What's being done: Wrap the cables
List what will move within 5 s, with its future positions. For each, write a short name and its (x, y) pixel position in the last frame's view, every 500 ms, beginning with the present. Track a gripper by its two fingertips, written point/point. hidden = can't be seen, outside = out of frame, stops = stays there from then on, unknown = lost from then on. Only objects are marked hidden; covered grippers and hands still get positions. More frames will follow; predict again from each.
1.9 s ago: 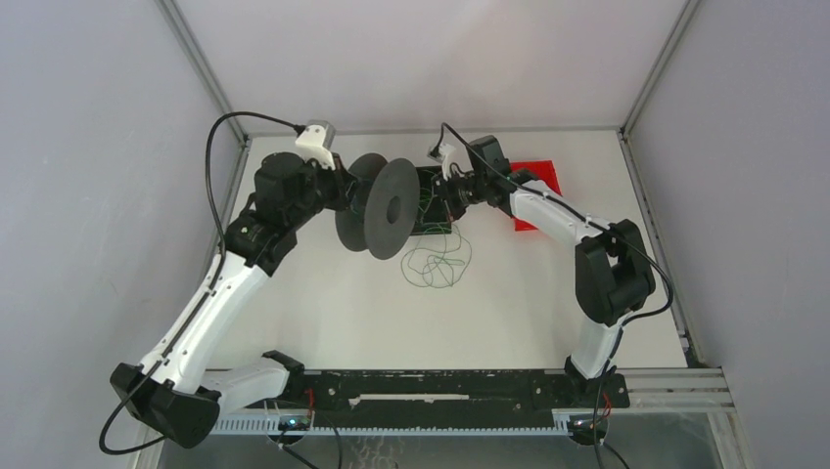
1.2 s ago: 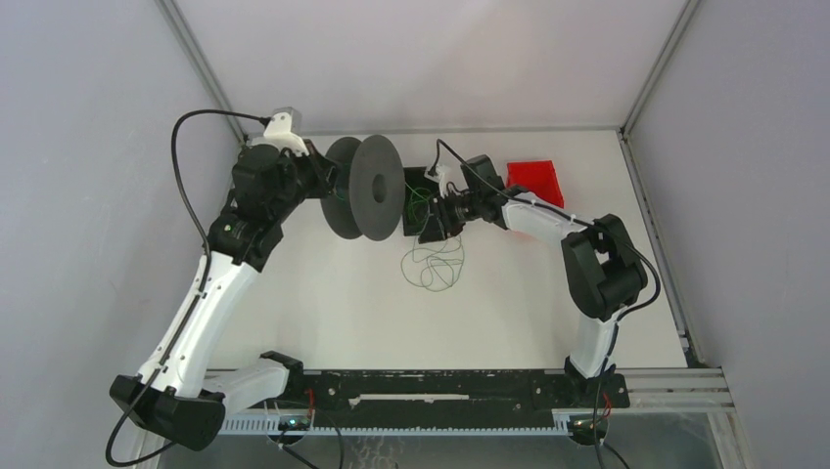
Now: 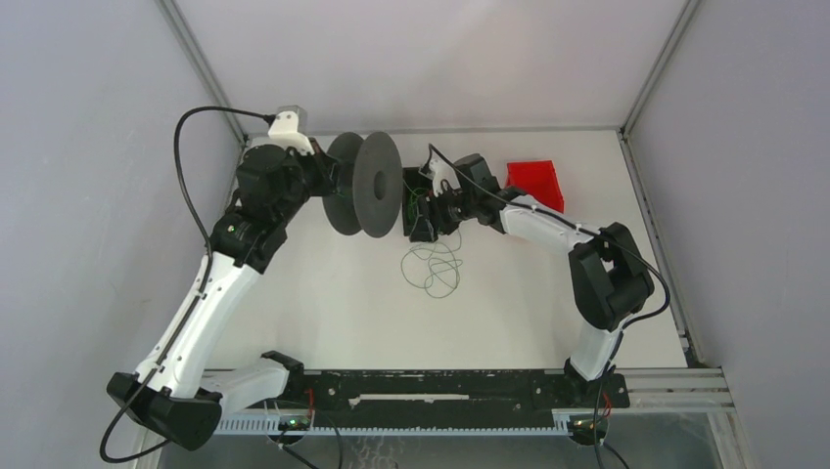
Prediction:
dark grey spool: (362, 184) (363, 185) (364, 186) (347, 182) (342, 183) (337, 185) (354, 194) (365, 202) (375, 208) (383, 212) (383, 212)
thin green cable: (432, 264) (432, 263) (433, 262) (432, 265) (422, 275) (412, 284) (413, 280) (420, 279) stops
robot's left gripper: (341, 160)/(341, 160) (348, 164)/(348, 164) (345, 163)/(345, 163) (323, 161)/(323, 161) (315, 163)/(315, 163) (316, 165)/(316, 165) (334, 171)/(334, 171) (355, 179)/(355, 179) (369, 184)/(369, 184) (377, 188)/(377, 188) (379, 193)/(379, 193)
robot's right gripper: (412, 237)/(425, 228) (415, 227)/(430, 219) (422, 223)/(424, 223) (410, 246)/(410, 246) (380, 291)/(380, 291) (363, 279)/(363, 279) (372, 243)/(372, 243) (381, 214)/(381, 214) (405, 187)/(405, 187) (419, 179)/(419, 179) (432, 190)/(432, 190)

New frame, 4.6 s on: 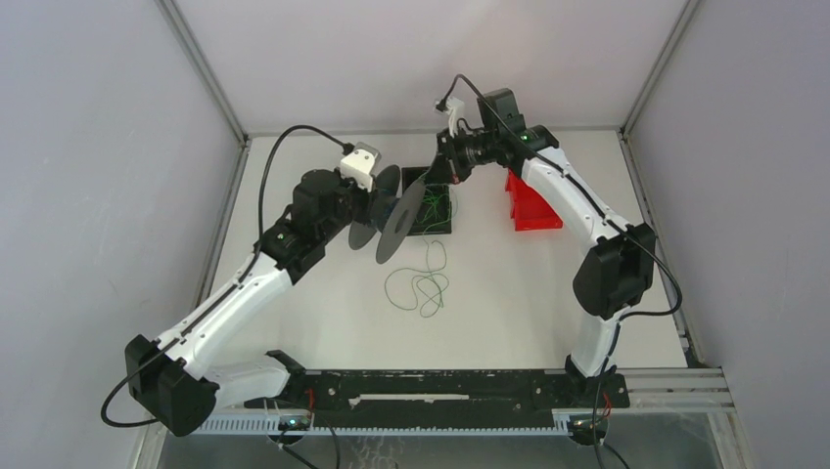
dark grey spool: (385, 212) (382, 212) (379, 212) (373, 207) (359, 199) (347, 188) (339, 184) (347, 186) (366, 191) (369, 197) (372, 201)
thin green cable: (421, 272) (421, 273) (421, 274) (421, 275) (422, 283) (415, 282) (409, 280) (399, 285) (382, 276) (384, 267) (396, 260)
robot's left gripper: (378, 189)/(378, 189) (374, 194)/(374, 194) (367, 185)/(367, 185) (356, 181)/(356, 181) (336, 178)/(336, 178) (322, 170)/(322, 170) (314, 168)/(314, 168) (323, 166)/(323, 166) (349, 169)/(349, 169) (355, 172)/(355, 172) (359, 179)/(359, 179)
robot's right gripper: (426, 180)/(426, 180) (442, 192)/(442, 192) (443, 203)/(444, 202) (424, 219)/(427, 218) (411, 234)/(411, 234) (390, 266)/(391, 265) (388, 267)/(388, 267) (372, 272)/(372, 272) (377, 223)/(377, 223) (386, 201)/(386, 201) (402, 183)/(402, 183)

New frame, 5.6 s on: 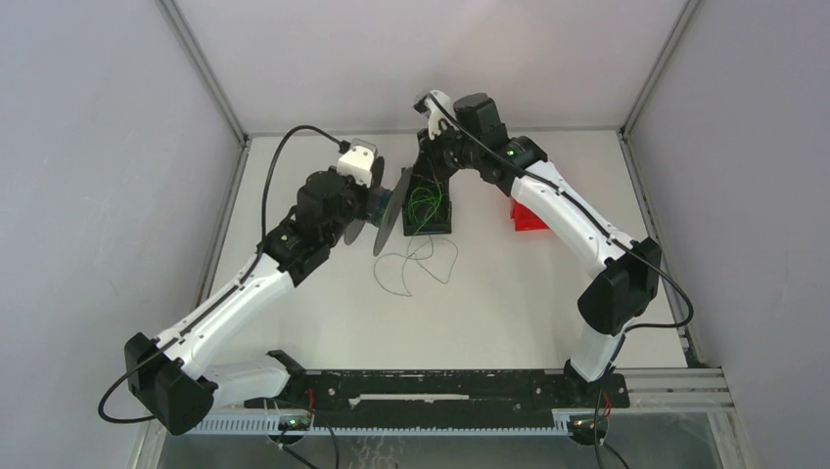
dark grey spool: (376, 205) (371, 216) (370, 202) (362, 189) (349, 181) (334, 174) (328, 172) (337, 181) (356, 196) (364, 200) (369, 200)
thin green cable: (416, 251) (432, 251) (439, 253) (425, 256) (416, 261) (402, 265) (387, 275) (371, 272) (373, 259) (377, 230) (397, 215)
robot's left gripper: (367, 182)/(367, 182) (361, 193)/(361, 193) (355, 177)/(355, 177) (344, 165)/(344, 165) (326, 163)/(326, 163) (305, 158)/(305, 158) (300, 158)/(300, 158) (315, 160)/(315, 160) (342, 173)/(342, 173) (352, 178)/(352, 178) (359, 177)/(359, 177)
robot's right gripper: (417, 168)/(417, 168) (436, 175)/(437, 174) (433, 194)/(434, 194) (418, 229)/(418, 229) (406, 246)/(406, 246) (402, 254)/(402, 254) (388, 263)/(388, 263) (364, 252)/(364, 252) (376, 220)/(376, 220) (392, 189)/(392, 189) (402, 168)/(402, 168)

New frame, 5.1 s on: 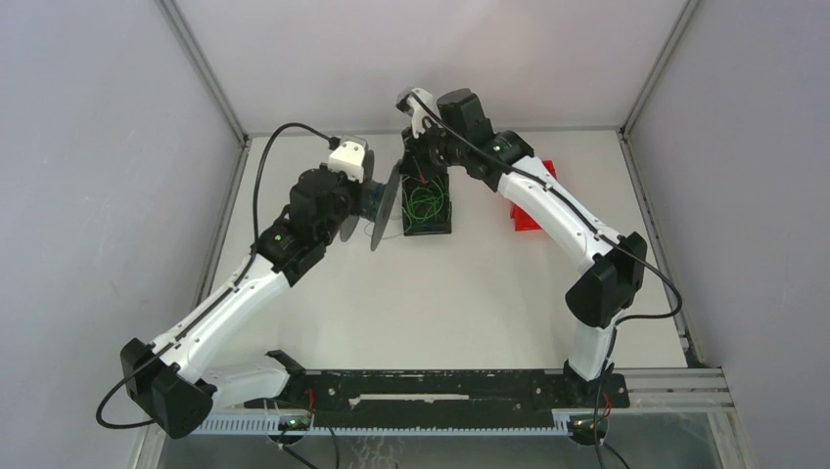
dark grey spool: (370, 200) (370, 203) (367, 209) (363, 210) (363, 201) (364, 195) (367, 194) (362, 193) (322, 163) (302, 152) (295, 149)
thin green cable: (399, 214) (414, 210) (418, 207) (420, 213) (413, 221) (409, 228) (413, 229) (410, 225) (412, 238) (421, 257) (415, 277)
robot's left gripper: (359, 177)/(359, 177) (361, 179)/(361, 179) (356, 184)/(356, 184) (346, 181)/(346, 181) (343, 166)/(343, 166) (345, 168)/(345, 168) (347, 168)/(347, 168) (343, 166)/(343, 166) (296, 143)/(296, 143) (274, 137)/(274, 137) (269, 134)/(269, 134)
robot's right gripper: (403, 168)/(403, 168) (411, 162)/(411, 162) (425, 160)/(425, 160) (426, 183)/(427, 182) (424, 200)/(425, 198) (429, 204)/(440, 190) (421, 219)/(428, 200) (417, 220)/(417, 220) (443, 267)/(443, 267) (468, 298)/(468, 298) (463, 335)/(463, 335)

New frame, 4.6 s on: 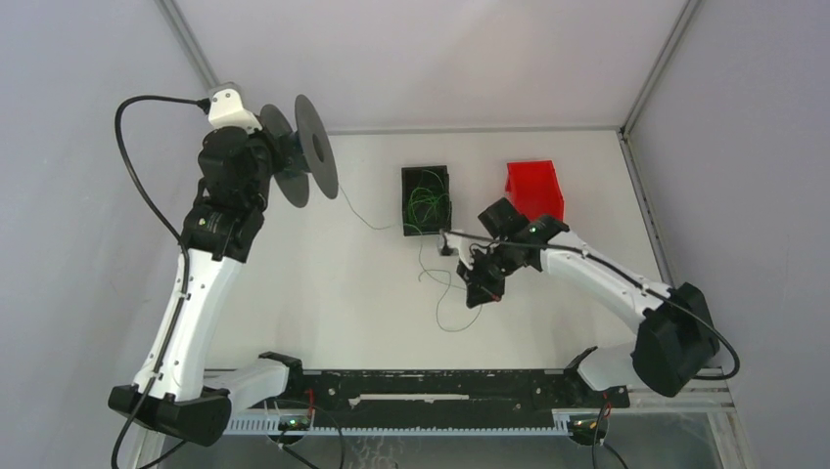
dark grey spool: (298, 150) (293, 149) (308, 170) (331, 192) (347, 205) (360, 211) (370, 217) (374, 217) (370, 197) (347, 175) (328, 165)
thin green cable: (423, 262) (413, 282) (417, 274) (411, 227) (423, 162) (427, 127) (436, 123) (450, 148) (456, 177) (427, 212) (396, 257)
robot's left gripper: (272, 135)/(272, 135) (268, 133)/(268, 133) (286, 154)/(286, 154) (317, 175)/(317, 175) (332, 184)/(332, 184) (349, 189)/(349, 189) (361, 193)/(361, 193) (362, 198)/(362, 198) (354, 172)/(354, 172) (322, 152)/(322, 152) (304, 147)/(304, 147)
robot's right gripper: (468, 305)/(468, 305) (461, 332)/(461, 332) (449, 294)/(449, 294) (440, 217)/(440, 217) (452, 123)/(452, 123) (457, 76)/(457, 76) (464, 77)/(464, 77) (484, 130)/(484, 130) (484, 168)/(484, 168) (448, 229)/(448, 229) (407, 275)/(407, 275)

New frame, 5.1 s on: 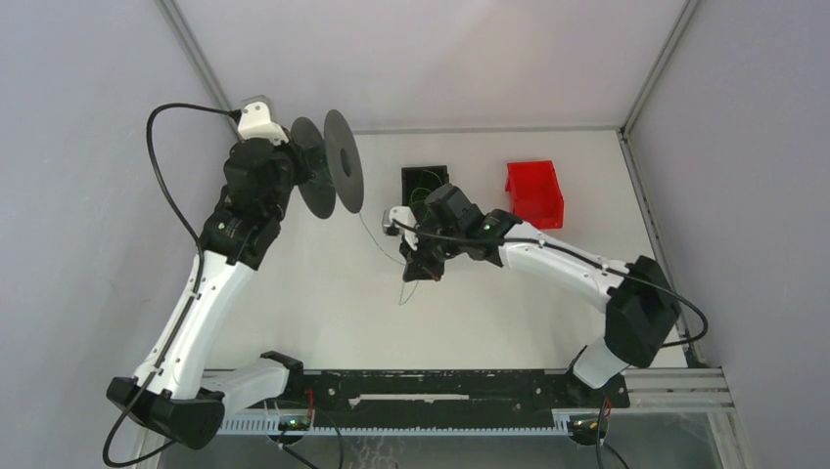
dark grey spool: (326, 165) (338, 176) (354, 194) (366, 202) (378, 210) (385, 216) (381, 213) (376, 201) (368, 195) (350, 187) (341, 193)
thin green cable: (393, 262) (384, 267) (381, 234) (401, 219) (420, 205) (442, 201) (440, 217) (426, 224) (412, 241) (388, 264) (373, 280)
robot's left gripper: (302, 146)/(302, 146) (312, 154)/(312, 154) (340, 174)/(340, 174) (361, 186)/(361, 186) (373, 189)/(373, 189) (376, 191)/(376, 191) (367, 192)/(367, 192) (358, 174)/(358, 174) (349, 170)/(349, 170) (325, 169)/(325, 169) (315, 176)/(315, 176)
robot's right gripper: (404, 279)/(404, 279) (387, 267)/(387, 267) (382, 217)/(382, 217) (398, 174)/(398, 174) (420, 160)/(420, 160) (436, 162)/(437, 161) (445, 197)/(446, 196) (444, 209)/(445, 208) (434, 224)/(434, 224) (406, 247)/(406, 247) (381, 266)/(381, 266)

